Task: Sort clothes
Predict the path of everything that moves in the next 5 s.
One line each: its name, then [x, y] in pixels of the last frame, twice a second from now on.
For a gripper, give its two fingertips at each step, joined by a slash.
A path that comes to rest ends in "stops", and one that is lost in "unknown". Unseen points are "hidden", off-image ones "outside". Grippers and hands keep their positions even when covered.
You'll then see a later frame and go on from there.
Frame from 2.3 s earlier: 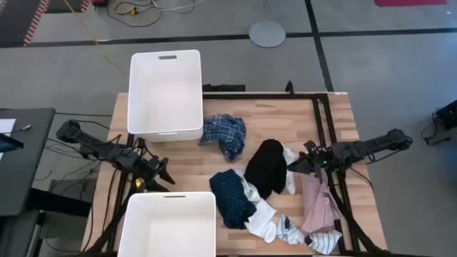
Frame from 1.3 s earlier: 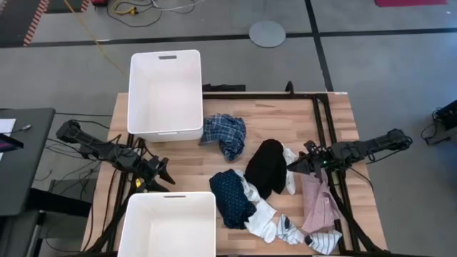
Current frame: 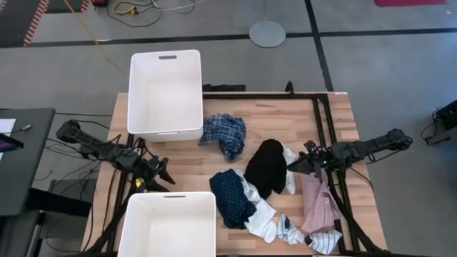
robot's left gripper: [174, 185]/[169, 193] [174, 185]/[169, 193] [174, 185]/[169, 193] [174, 185]/[169, 193] [174, 185]/[169, 193] [175, 185]/[170, 192] [176, 183]/[171, 190] [165, 162]/[158, 174] [180, 157]/[175, 173] [216, 151]/[213, 168] [233, 136]/[230, 155]

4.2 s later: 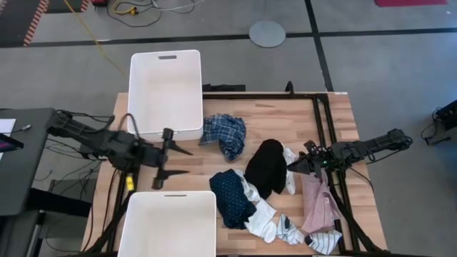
robot's left gripper: [196, 155]/[193, 171] [226, 146]/[222, 166] [235, 135]/[232, 154] [239, 135]/[238, 152] [235, 128]/[235, 144] [235, 131]/[236, 147] [243, 134]/[242, 151] [247, 176]/[240, 192] [261, 192]/[254, 208] [256, 190]/[252, 203] [252, 196]/[249, 202]

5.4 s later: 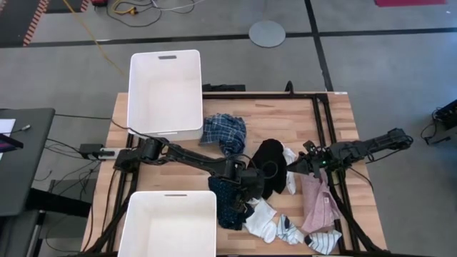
white sock: [250, 190] [255, 192] [259, 186] [254, 177] [233, 168] [201, 181] [176, 199] [169, 216] [168, 226] [166, 233] [171, 235]
robot's left gripper: [253, 199]/[252, 200] [259, 198]/[259, 198] [264, 188]/[264, 188] [257, 171]/[257, 171] [230, 158]/[230, 158] [192, 176]/[192, 176] [169, 195]/[169, 195] [165, 215]/[165, 215] [169, 228]/[169, 228] [169, 234]/[168, 235] [174, 226]/[168, 237]

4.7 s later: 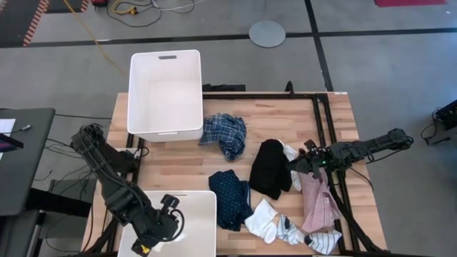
white sock: [166, 236] [175, 234] [184, 232] stops
black garment: [271, 169] [271, 169] [271, 169] [271, 169] [271, 169] [270, 169] [266, 167] stops
robot's left gripper: [170, 231]/[168, 235] [175, 224]/[168, 238] [180, 223]/[171, 238] [185, 206]/[179, 221] [193, 189]/[188, 205] [194, 183]/[190, 198] [194, 183]/[190, 198] [195, 181]/[191, 197] [197, 176]/[193, 192] [202, 173]/[198, 188] [214, 165]/[211, 180]
robot's right gripper: [287, 168]/[285, 165] [290, 162]/[287, 157] [290, 163]/[284, 149] [272, 178]/[268, 158] [270, 176]/[268, 159] [275, 180]/[271, 165] [272, 176]/[269, 164] [267, 167]/[267, 166] [269, 168]/[269, 167] [269, 163]/[269, 163] [268, 167]/[268, 166]

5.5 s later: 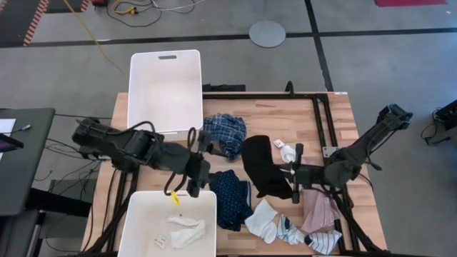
black garment: [264, 168] [265, 169] [265, 175] [263, 177] [257, 174] [251, 168] [245, 163] [235, 146] [217, 115] [199, 93] [186, 86]
robot's left gripper: [229, 156]/[225, 175] [245, 146]/[240, 169] [258, 148]/[253, 170] [261, 158]/[252, 180] [258, 164]/[254, 174] [255, 164]/[252, 171] [246, 153]/[244, 160] [231, 128]/[230, 136] [210, 99]/[212, 107] [192, 76]/[195, 83] [175, 62]/[179, 68]
robot's right gripper: [270, 168]/[270, 168] [271, 169]/[271, 169] [267, 172]/[267, 172] [265, 173]/[265, 173] [259, 173]/[259, 173] [260, 175]/[259, 169] [264, 175]/[266, 159] [268, 175]/[271, 159] [270, 178]/[273, 163] [273, 184]/[275, 169] [275, 186]/[277, 171]

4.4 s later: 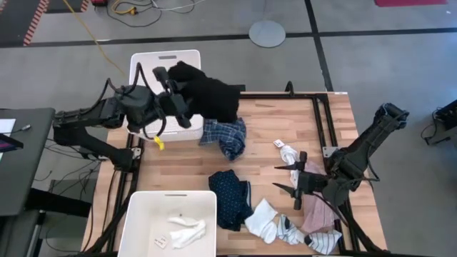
black garment: [202, 94] [189, 87] [176, 80] [175, 91] [174, 99] [172, 112] [169, 118] [169, 119] stops
robot's left gripper: [196, 79]/[199, 86] [178, 63]/[182, 70] [165, 61]/[169, 67] [171, 73]/[174, 79] [172, 80]/[174, 85] [171, 94]/[173, 99] [167, 105]/[169, 110] [168, 114]/[169, 118] [167, 110]/[169, 118] [167, 94]/[170, 103] [176, 109]/[175, 121]
robot's right gripper: [273, 183]/[275, 167] [275, 186]/[277, 171] [275, 186]/[277, 171] [275, 186]/[277, 171] [279, 192]/[280, 177] [279, 192]/[280, 176] [278, 192]/[280, 176] [277, 188]/[278, 173] [277, 189]/[278, 173] [276, 188]/[278, 173] [277, 197]/[277, 182]

